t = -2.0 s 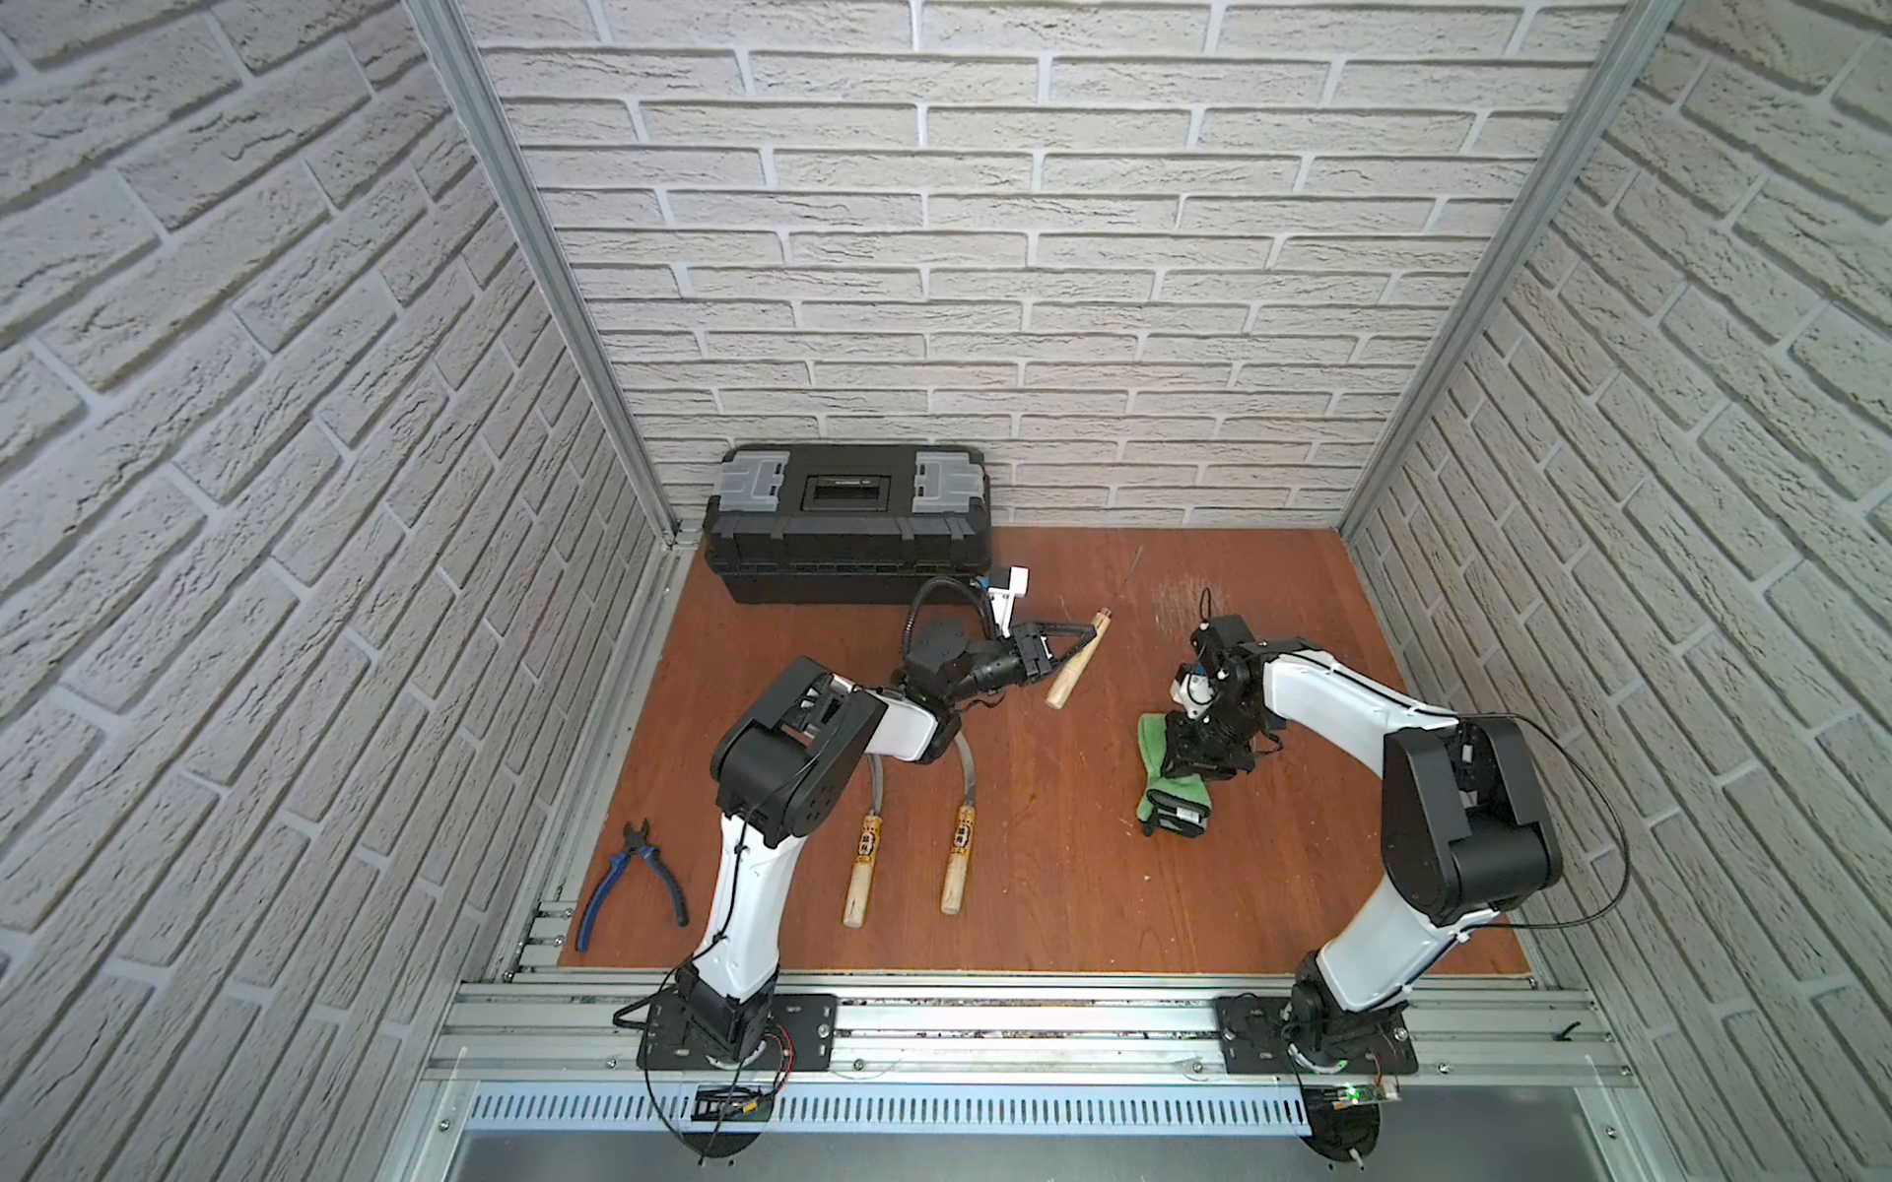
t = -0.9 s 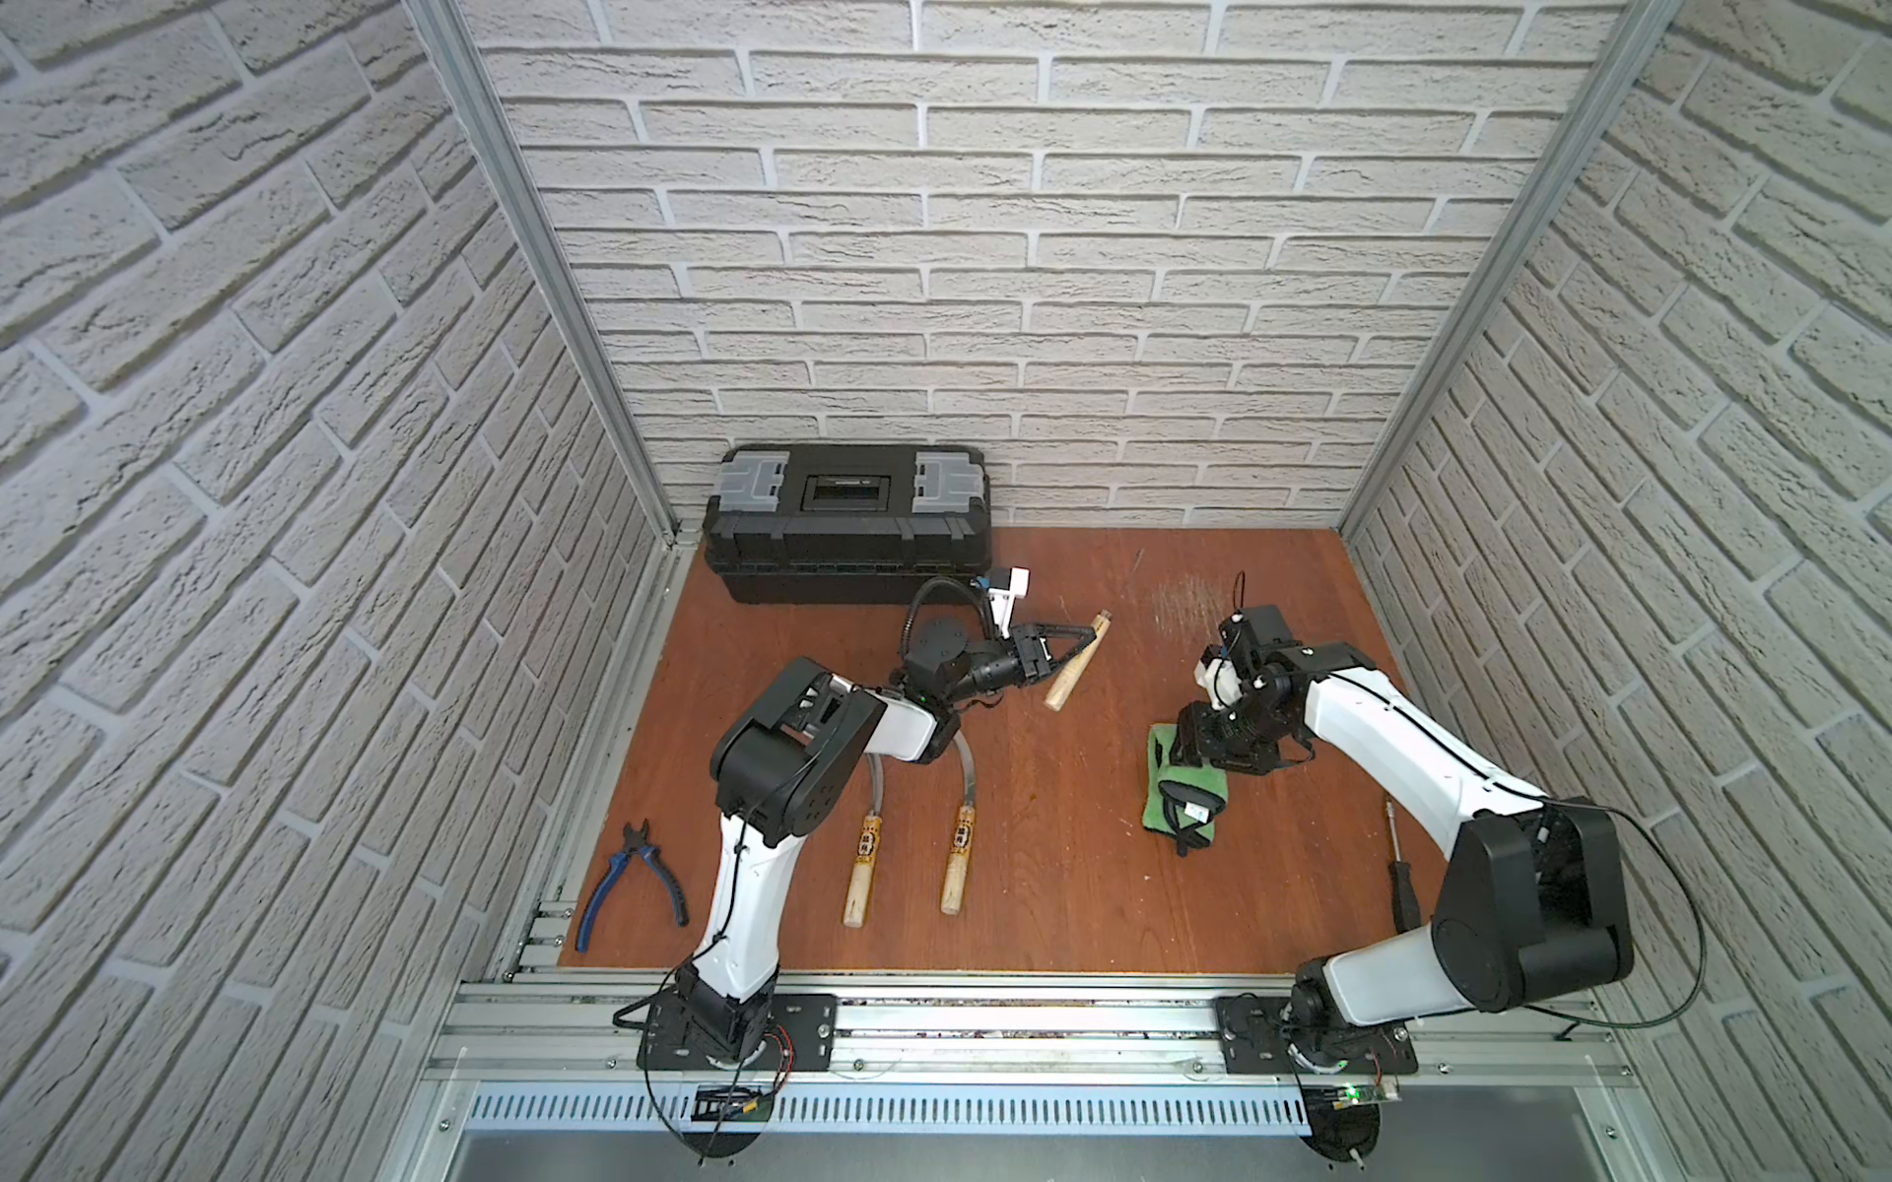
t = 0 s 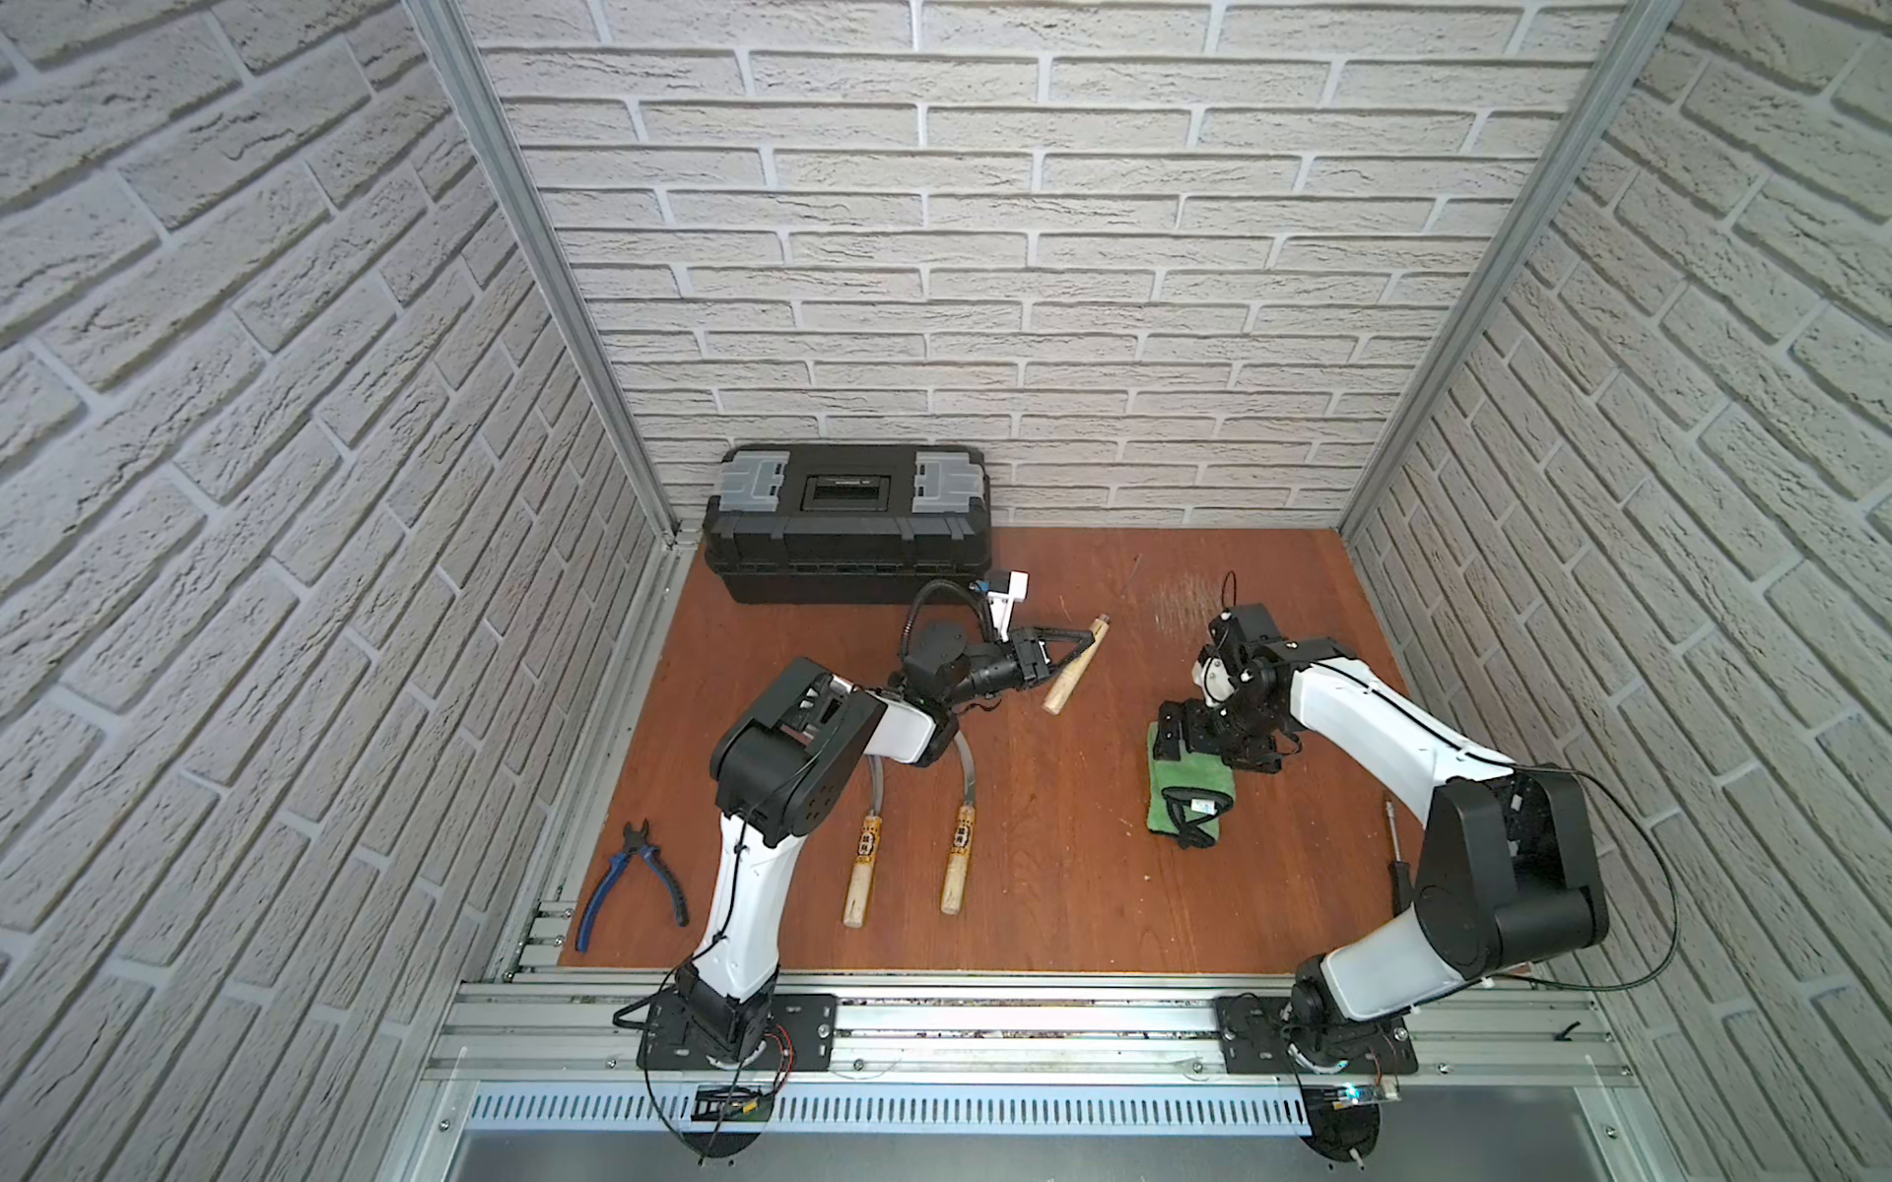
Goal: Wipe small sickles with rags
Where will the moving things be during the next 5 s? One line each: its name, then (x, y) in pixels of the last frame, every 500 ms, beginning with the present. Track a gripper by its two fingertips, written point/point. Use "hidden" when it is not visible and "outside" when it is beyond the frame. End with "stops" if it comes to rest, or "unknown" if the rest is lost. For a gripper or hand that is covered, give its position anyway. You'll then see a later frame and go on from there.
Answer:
robot's left gripper: (1088, 642)/(1092, 638) (1088, 642)/(1092, 639) (1088, 642)/(1091, 639) (1088, 643)/(1092, 640) (1091, 645)/(1095, 642) (1086, 638)/(1090, 634) (1091, 642)/(1095, 639) (1093, 643)/(1096, 640) (1092, 645)/(1096, 641) (1115, 669)/(1121, 664) (1121, 673)/(1125, 670)
robot's right gripper: (1156, 755)/(1225, 765) (1142, 746)/(1207, 759) (1162, 721)/(1231, 732) (1162, 710)/(1231, 722) (1111, 653)/(1142, 670) (1091, 632)/(1116, 649) (1084, 609)/(1108, 625) stops

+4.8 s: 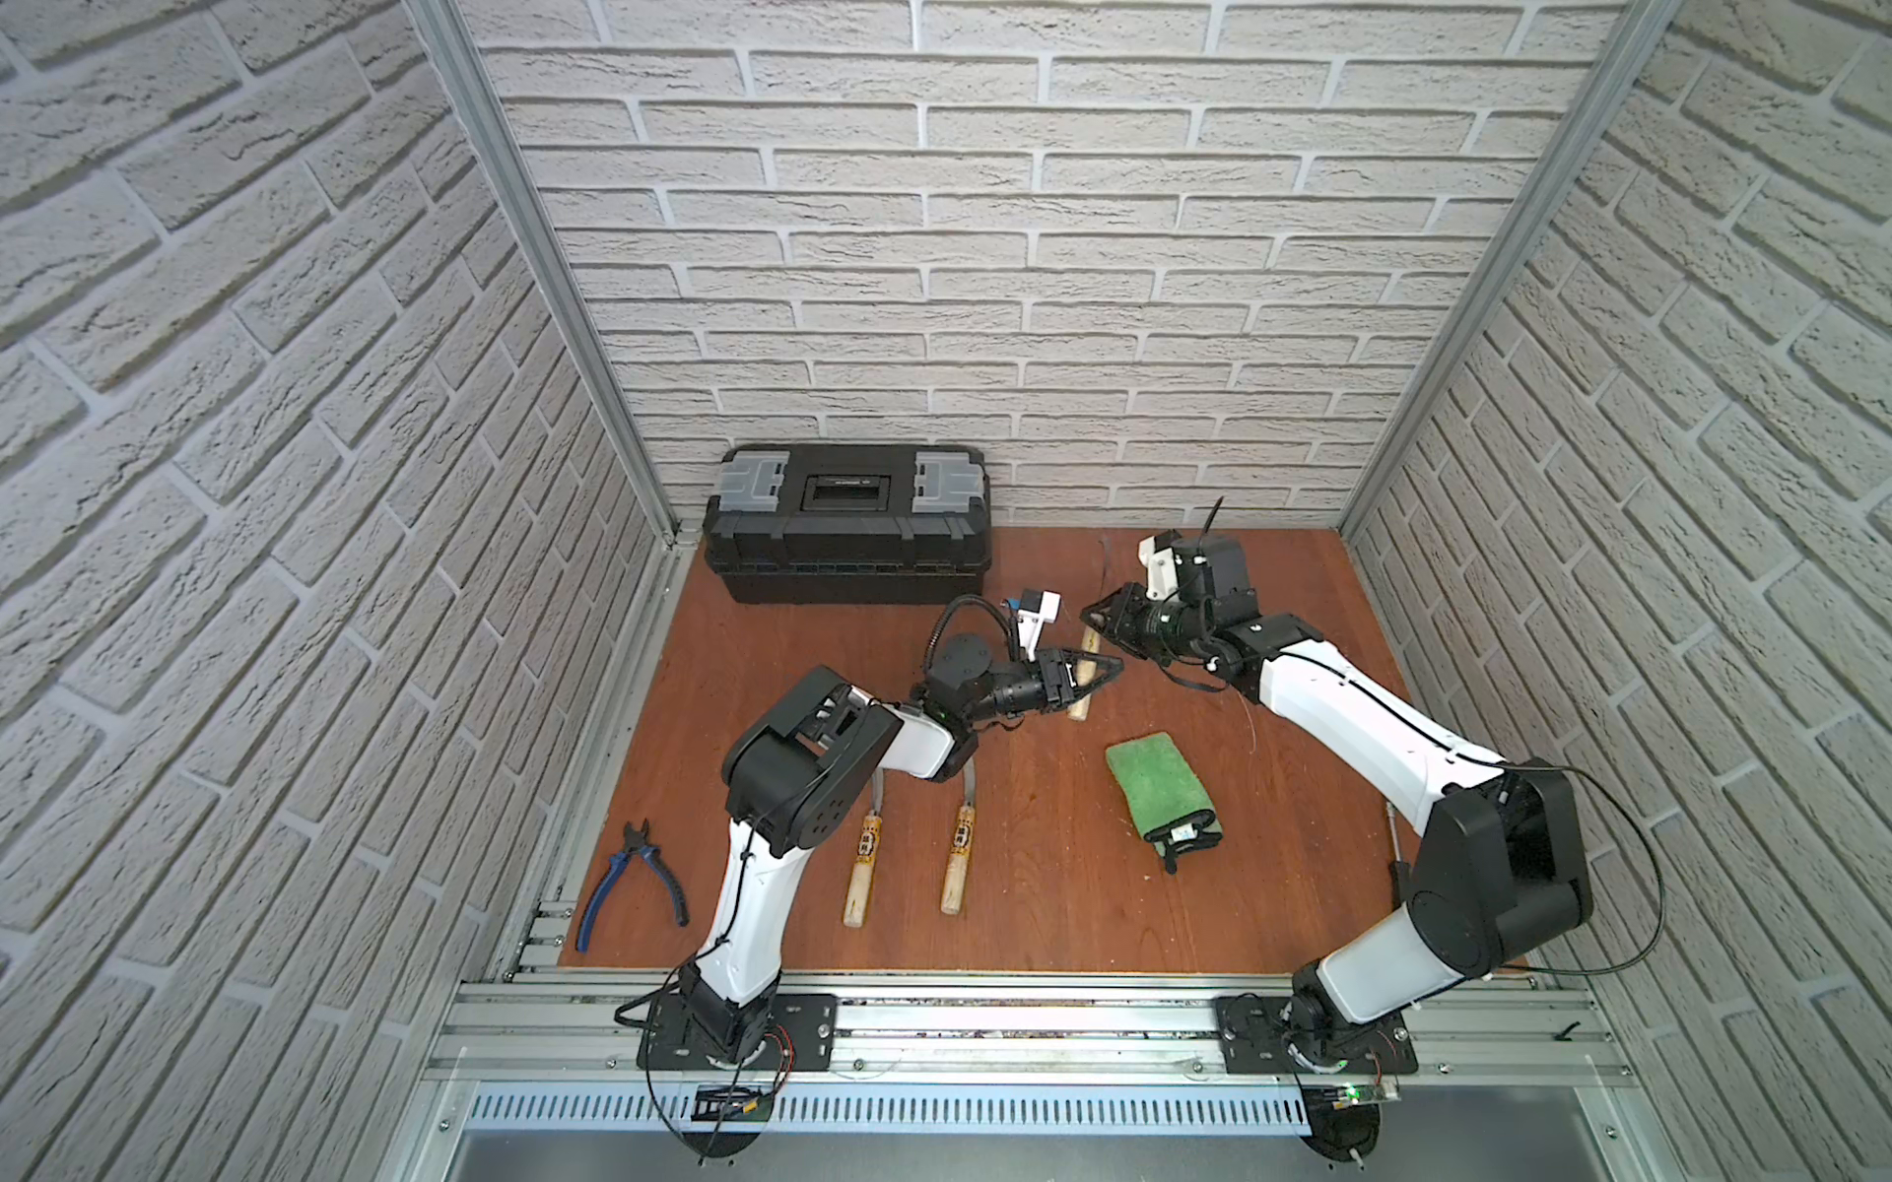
green rag with black trim: (1162, 795) (1162, 795) (1162, 795) (1164, 797) (1168, 798) (1159, 770) (1143, 716) (1139, 636) (1138, 616) stops
small wooden-handled sickle: (1088, 653) (1073, 653) (1044, 647) (1044, 647) (1040, 647) (1043, 650) (1058, 659) (1090, 680) stops
robot's left gripper: (1121, 673)/(1125, 670) (1099, 682)/(1103, 679) (1074, 673)/(1078, 669) (1071, 673)/(1075, 670) (1067, 671)/(1072, 667) (1065, 673)/(1069, 669) (1088, 692)/(1092, 689) (1114, 718)/(1118, 714) stops
robot's right gripper: (1083, 614)/(1093, 621) (1095, 628)/(1127, 639) (1142, 751)/(1195, 752) (1141, 802)/(1194, 801) (1148, 810)/(1191, 808) (1169, 809)/(1181, 808) (1149, 727)/(1161, 726) (1147, 646)/(1159, 646) (1139, 625)/(1151, 624) (1137, 607)/(1149, 605) (1171, 599)/(1183, 598)

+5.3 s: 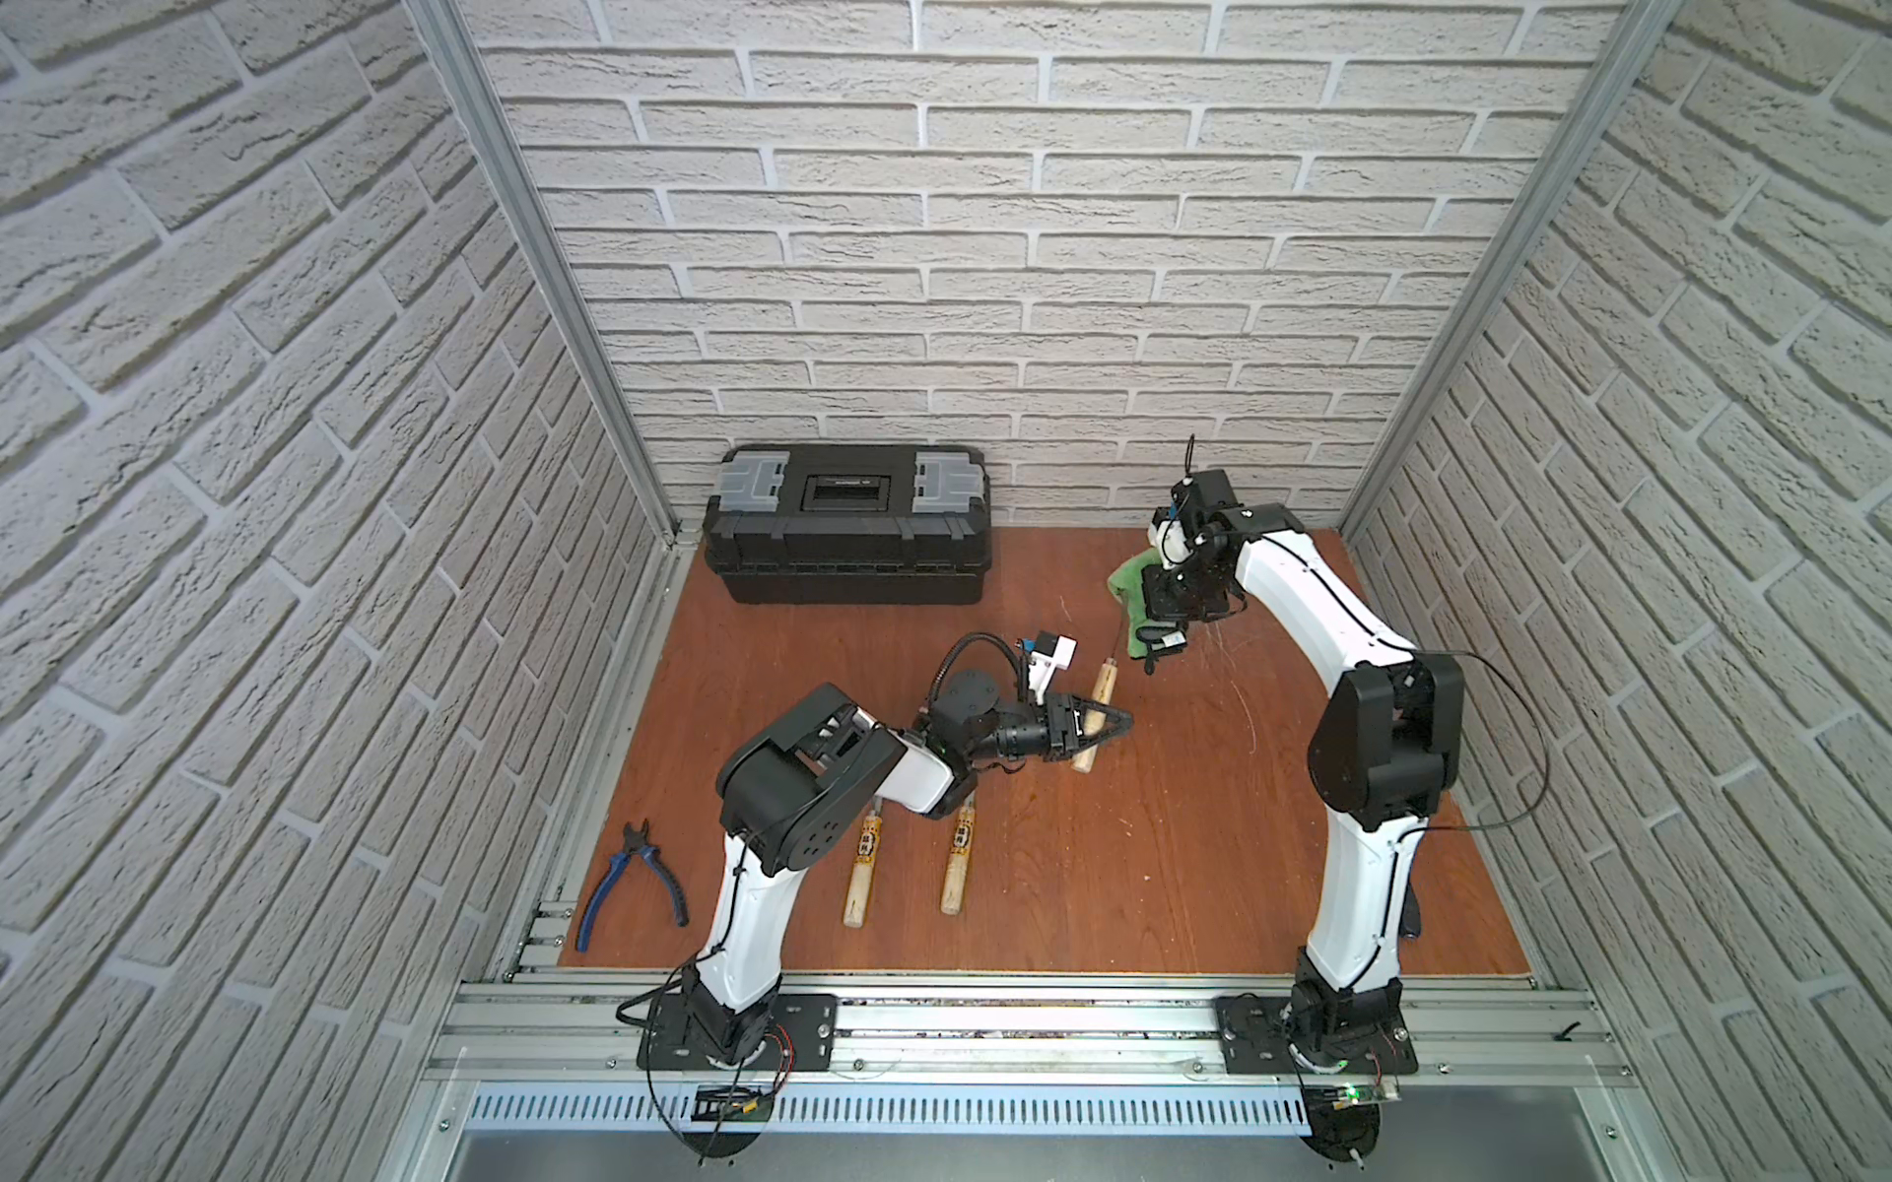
green rag with black trim: (1144, 603) (1132, 606) (1129, 601) (1123, 610) (1141, 578) (1126, 573) (1123, 567) (1131, 567) (1138, 567) (1131, 558) (1118, 555)
small wooden-handled sickle: (1106, 689) (1106, 697) (1102, 678) (1090, 667) (1108, 685) (1106, 680) (1100, 662) stops
robot's left gripper: (1128, 727)/(1132, 723) (1132, 734)/(1136, 730) (1130, 718)/(1134, 714) (1115, 699)/(1119, 695) (1136, 722)/(1140, 719) (1133, 716)/(1137, 712) (1130, 698)/(1133, 694) (1136, 671)/(1138, 668) (1130, 684)/(1133, 681) stops
robot's right gripper: (1151, 613)/(1162, 613) (1134, 617)/(1144, 616) (1122, 611)/(1132, 611) (1130, 623)/(1140, 622) (1139, 592)/(1150, 593) (1122, 587)/(1131, 588) (1116, 581)/(1124, 583) (1123, 586)/(1131, 586) (1136, 579)/(1145, 580) (1127, 568)/(1136, 570) (1109, 566)/(1116, 568)

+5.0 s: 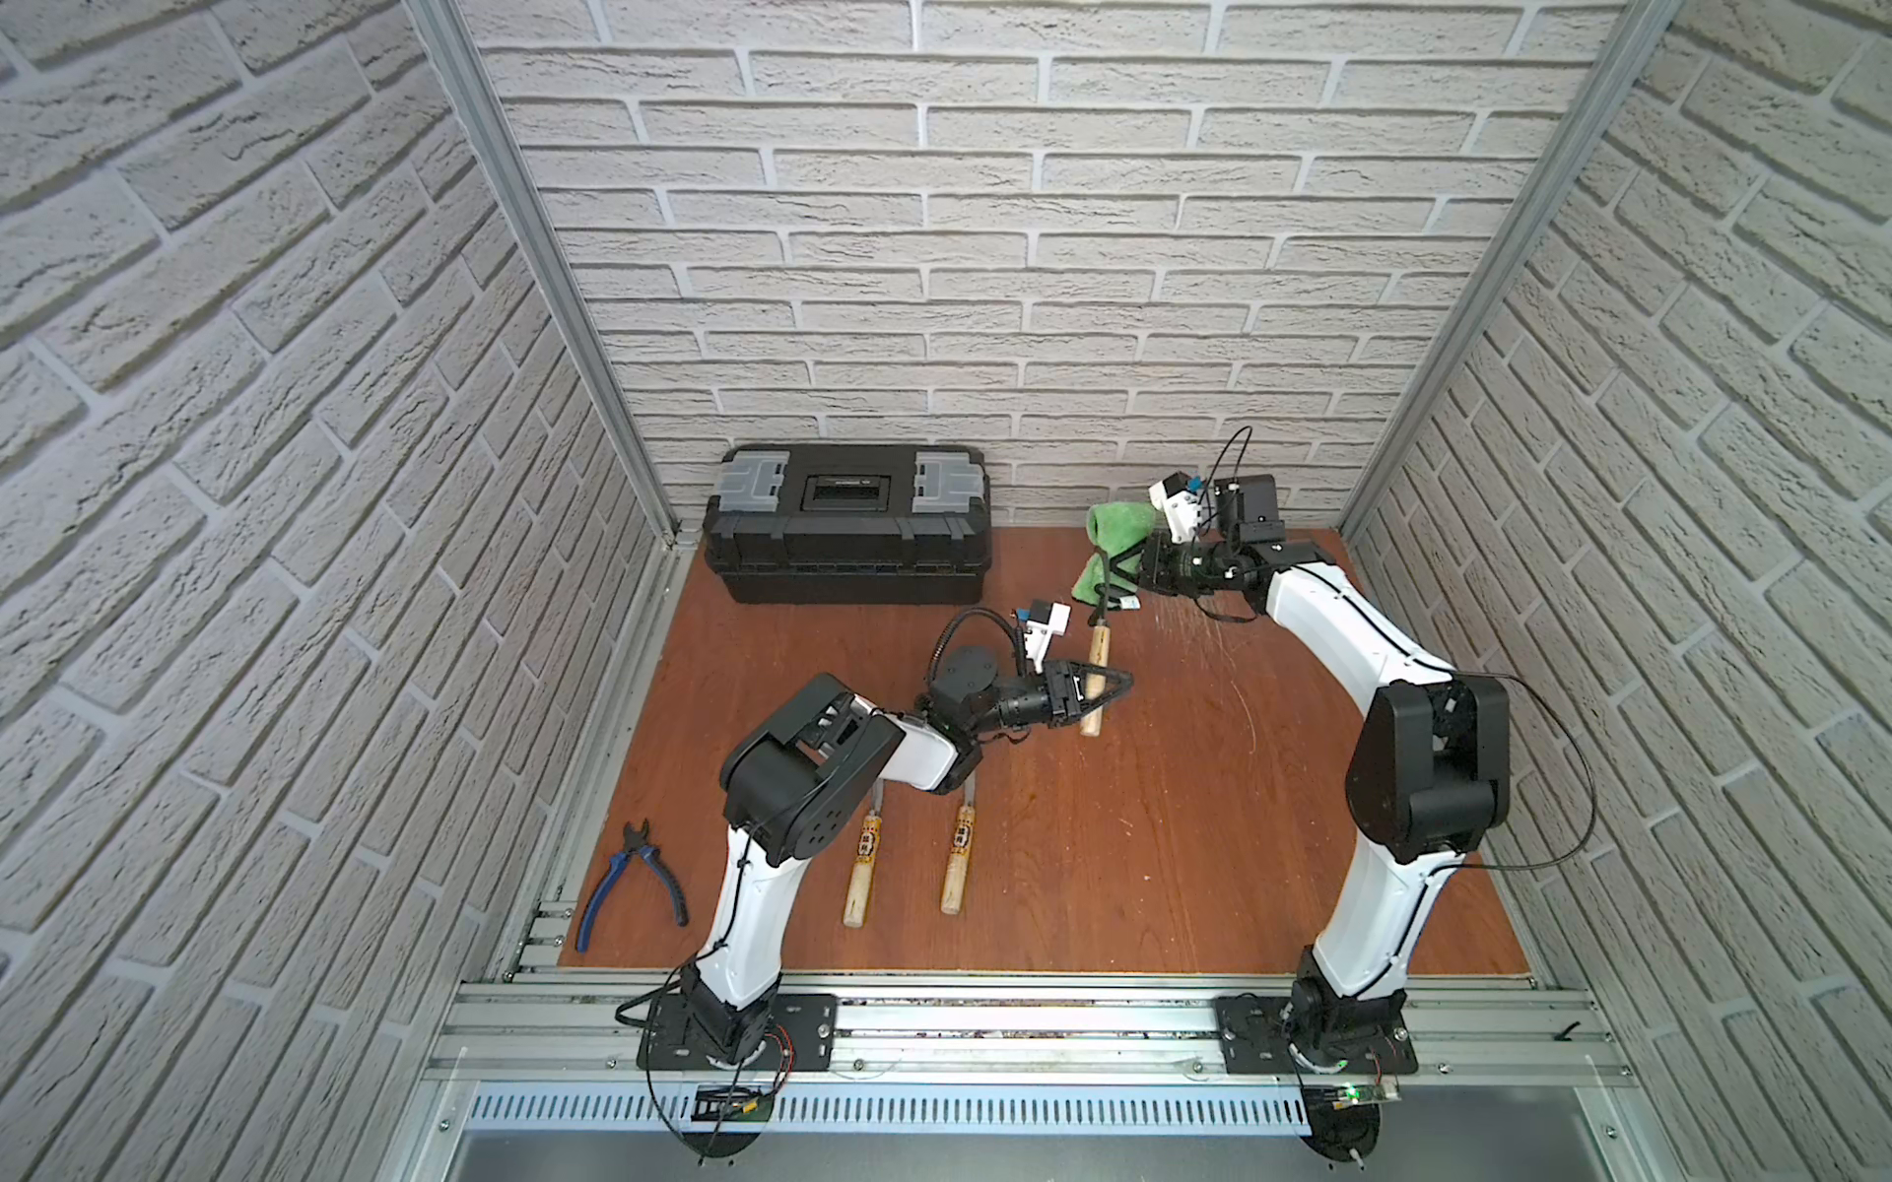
green rag with black trim: (1117, 556) (1120, 559) (1132, 590) (1155, 613) (1134, 624) (1096, 646) (1096, 646) (1104, 635) (1133, 631) (1179, 686) (1185, 731)
small wooden-handled sickle: (1100, 653) (1094, 642) (1083, 629) (1072, 630) (1074, 652) (1078, 679) (1071, 709) (1075, 735) (1078, 716) (1060, 664) (1058, 629)
robot's left gripper: (1130, 688)/(1134, 684) (1125, 674)/(1128, 671) (1114, 658)/(1117, 655) (1096, 654)/(1100, 651) (1098, 685)/(1105, 685) (1097, 719)/(1106, 721) (1071, 759)/(1083, 761) (1065, 789)/(1077, 794) (1058, 770)/(1069, 778) (1048, 714)/(1061, 718) (1060, 673)/(1073, 676)
robot's right gripper: (1109, 565)/(1116, 568) (1114, 566)/(1121, 566) (1121, 614)/(1129, 613) (1168, 629)/(1179, 628) (1130, 644)/(1141, 641) (1103, 658)/(1114, 654) (1108, 658)/(1119, 655) (1115, 647)/(1126, 644) (1150, 630)/(1161, 627) (1198, 683)/(1211, 682) (1185, 747)/(1197, 747)

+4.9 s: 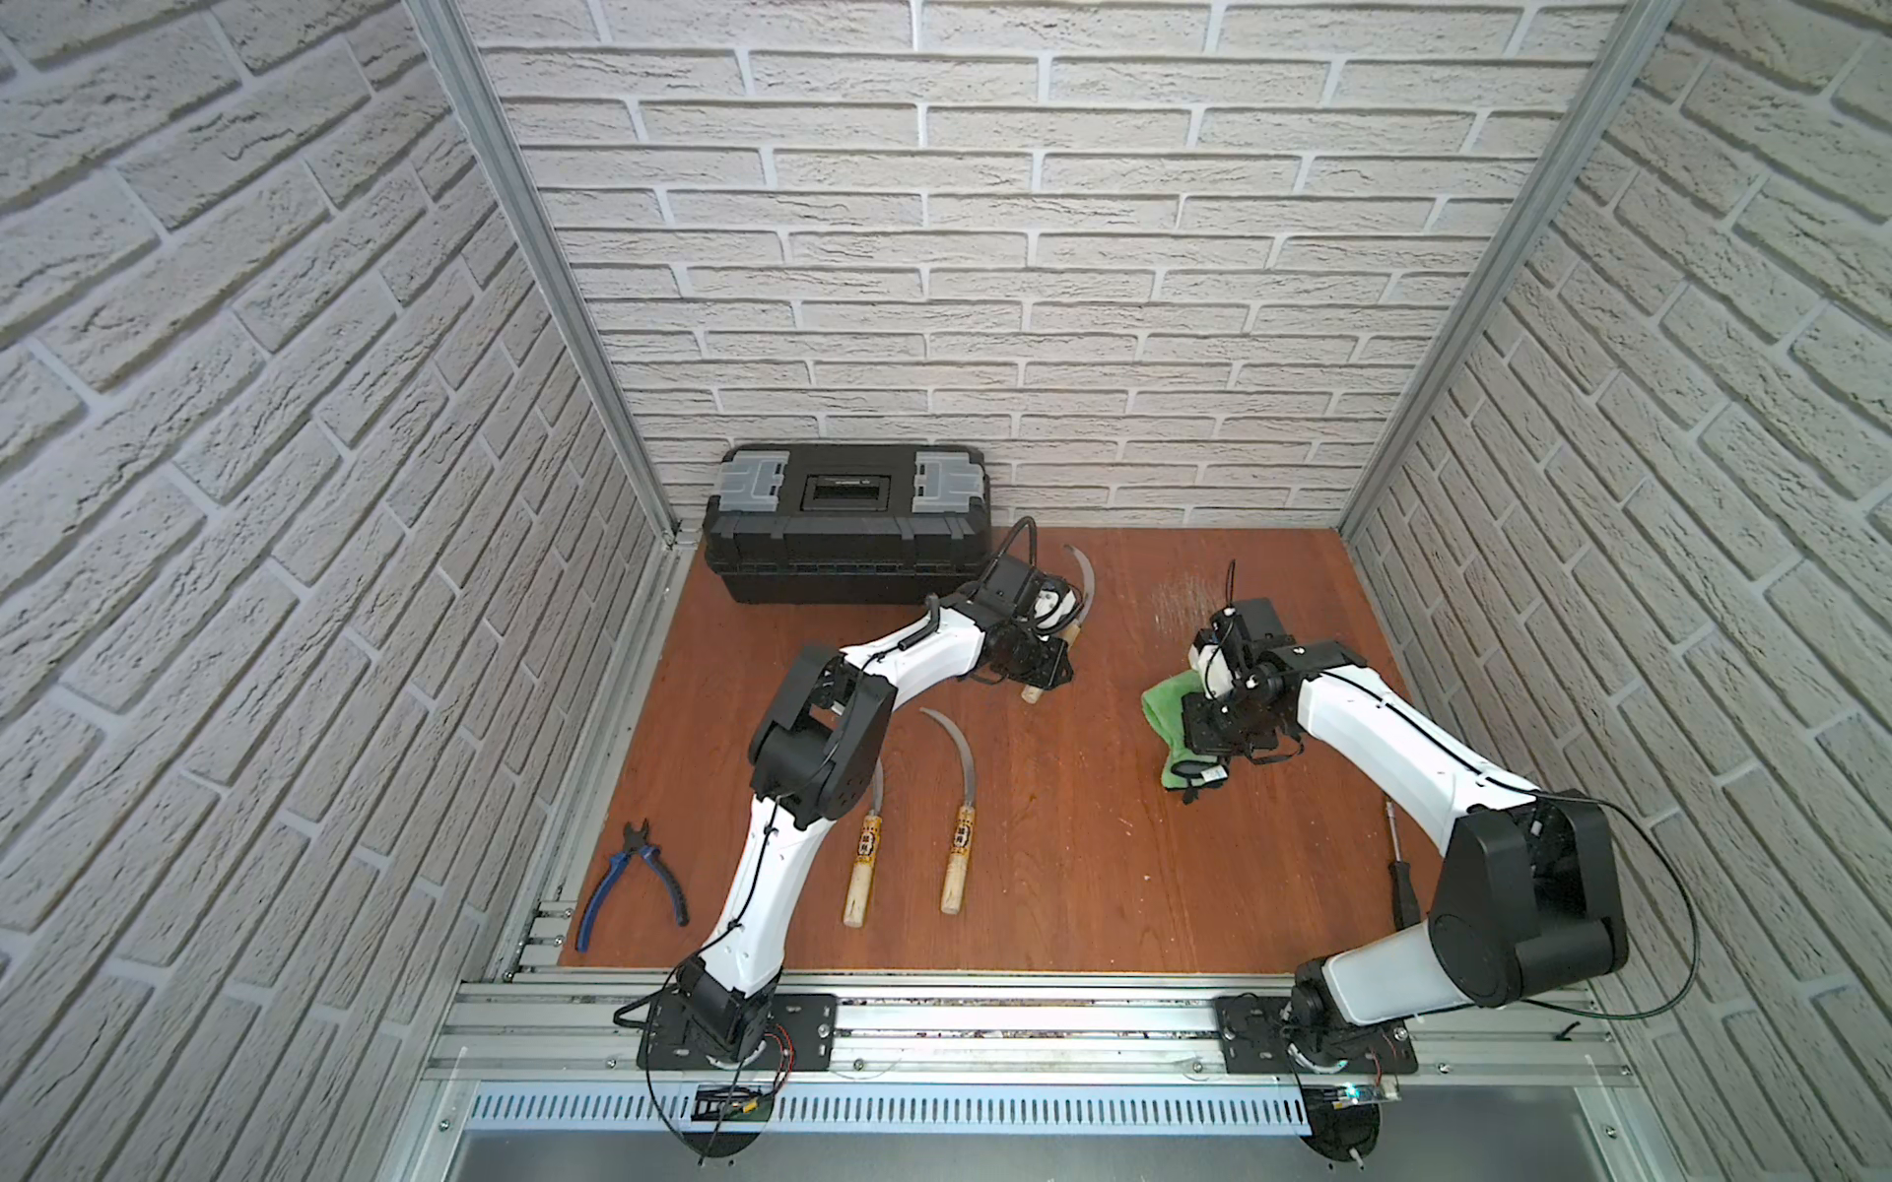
small wooden-handled sickle: (958, 816) (958, 816) (958, 816) (958, 816) (958, 816) (958, 816) (958, 816) (958, 816) (958, 816) (983, 805) (1009, 766)
robot's left gripper: (1060, 674)/(1073, 678) (1054, 663)/(1067, 666) (1046, 656)/(1061, 659) (1046, 654)/(1063, 658) (1041, 638)/(1064, 644) (1010, 772)/(1038, 787) (971, 846)/(1003, 862) (945, 864)/(979, 879) (940, 879)/(971, 892) (944, 890)/(962, 898) (964, 838)/(982, 848)

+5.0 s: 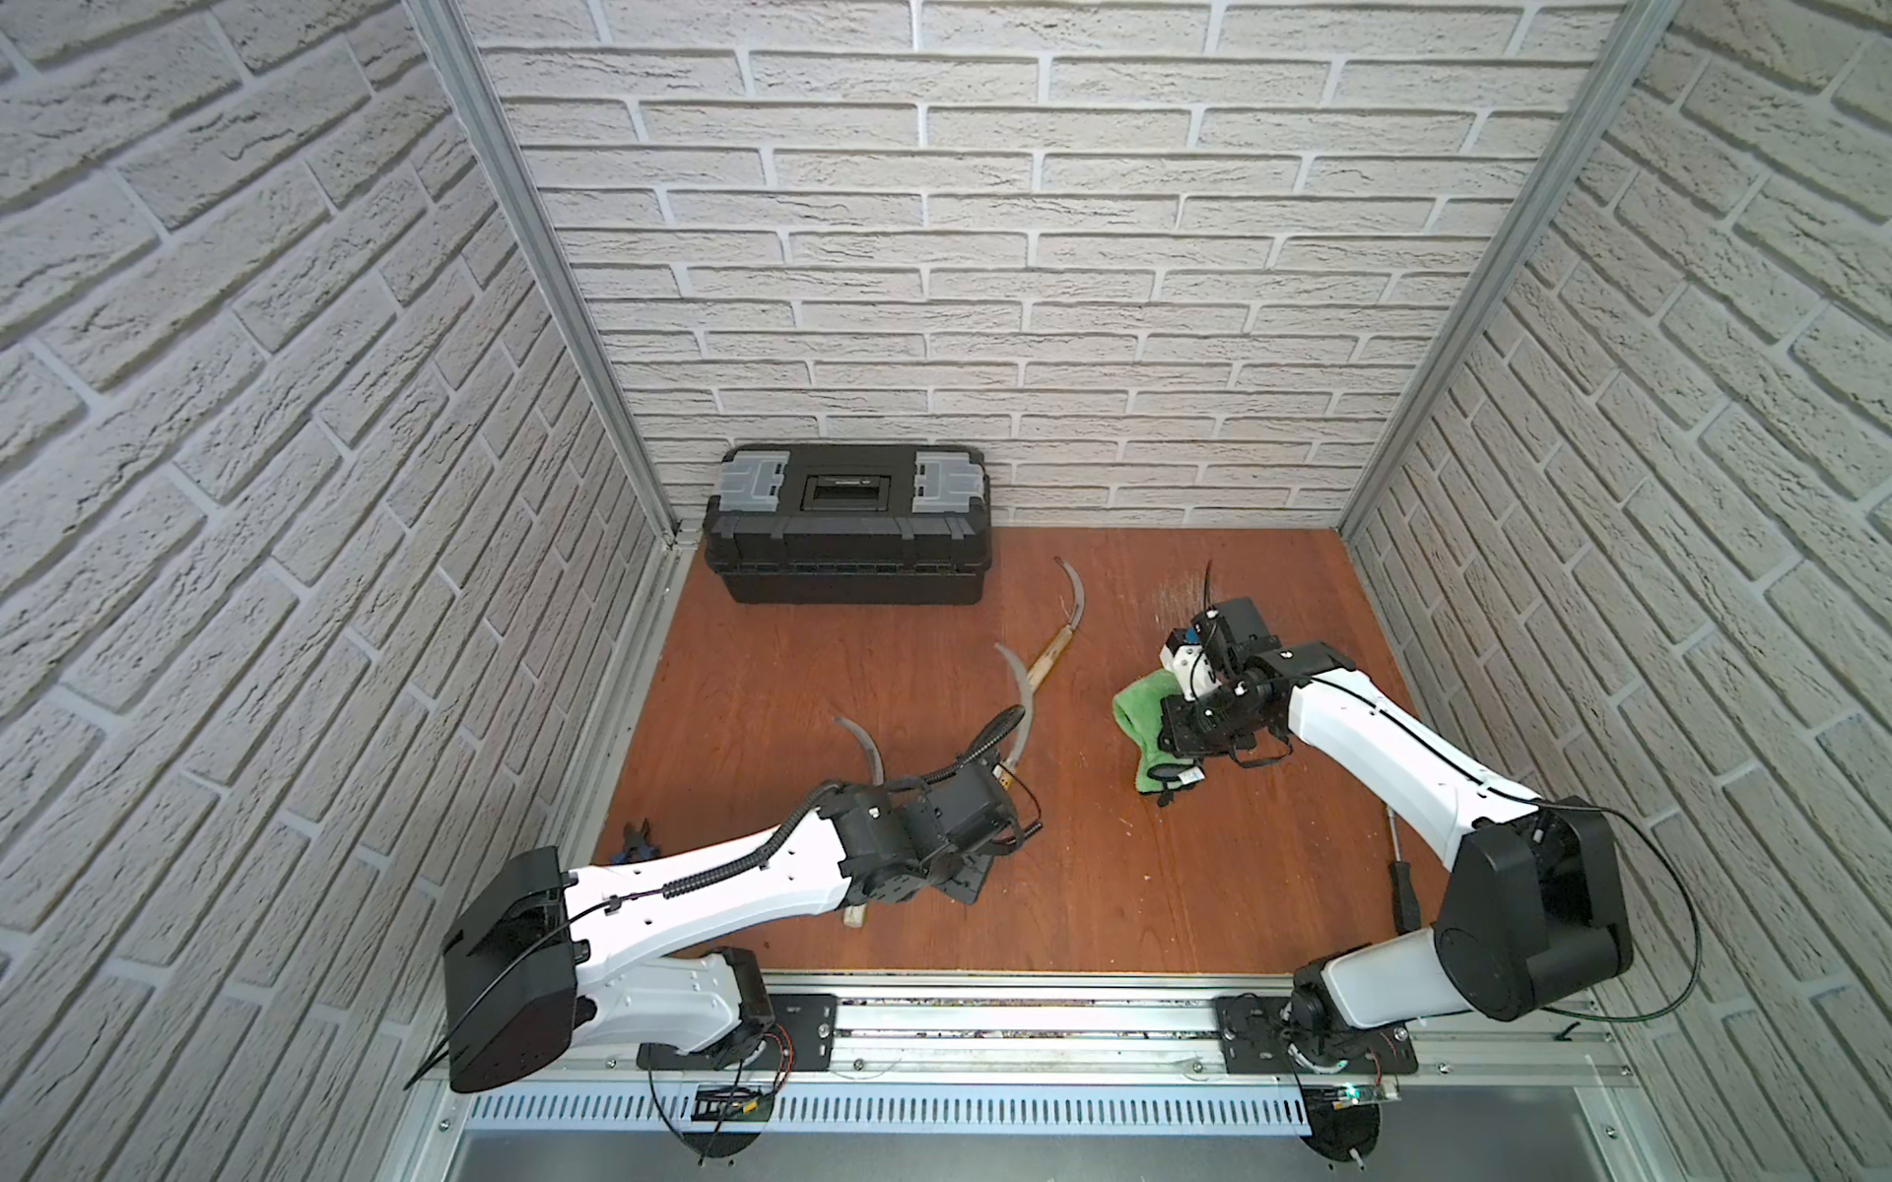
green rag with black trim: (1156, 730) (1201, 739) (1216, 743) (1210, 746) (1203, 741) (1193, 729) (1182, 736) (1172, 745) (1164, 757) (1159, 760) (1162, 713)
small wooden-handled sickle: (1002, 768) (1106, 732) (1157, 729) (1164, 729) (1162, 735) (1160, 739) (1153, 741) (1145, 742) stops
robot's left gripper: (957, 844)/(976, 854) (1050, 788)/(1064, 801) (1095, 784)/(1106, 797) stops
robot's right gripper: (1161, 745)/(1173, 744) (1211, 752)/(1224, 752) (1224, 757)/(1237, 757) (1213, 759)/(1226, 759) (1209, 758)/(1221, 758) (1199, 735)/(1212, 735) (1183, 734)/(1194, 733) (1169, 751)/(1181, 750) (1147, 778)/(1158, 777) (1152, 767)/(1164, 768) (1163, 719)/(1175, 721)

